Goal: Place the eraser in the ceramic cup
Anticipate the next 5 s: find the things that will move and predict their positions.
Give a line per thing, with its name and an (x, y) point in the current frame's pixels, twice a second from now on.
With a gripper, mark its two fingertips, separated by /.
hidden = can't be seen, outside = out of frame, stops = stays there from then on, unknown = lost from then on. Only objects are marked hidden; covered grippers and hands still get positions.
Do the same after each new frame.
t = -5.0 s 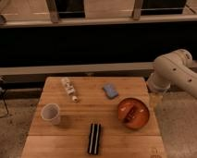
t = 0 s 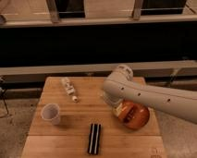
robot's right gripper: (118, 121)/(100, 106) (114, 124)/(96, 109) (111, 125)/(92, 112) (110, 127)/(89, 115) (108, 128)/(87, 119) (106, 131)/(85, 122) (105, 133)/(84, 126) (106, 134)/(85, 127) (105, 134)/(85, 127) (106, 137)/(85, 131) (106, 141)/(86, 137)

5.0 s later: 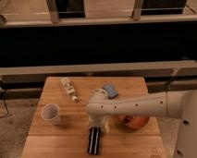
black eraser with white stripes: (94, 139) (92, 135) (89, 132) (86, 128) (84, 124) (81, 121) (79, 117) (76, 114) (74, 110) (71, 106) (68, 103)
robot's right gripper: (106, 141)/(86, 137) (99, 142)/(91, 141) (96, 138)/(94, 138) (94, 132)/(93, 132) (92, 127)/(90, 127) (88, 121)/(86, 121) (84, 118)/(82, 118) (80, 114)/(79, 114) (77, 110)/(75, 110) (74, 107)/(73, 107) (68, 103)/(66, 103)

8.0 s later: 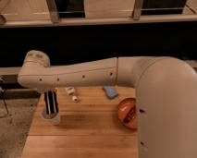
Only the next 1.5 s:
black eraser with white stripes: (51, 100) (48, 100) (48, 101) (49, 104)
robot's right gripper: (50, 99)/(48, 99) (45, 98)/(43, 98) (52, 97)/(37, 100) (57, 97)/(31, 102)

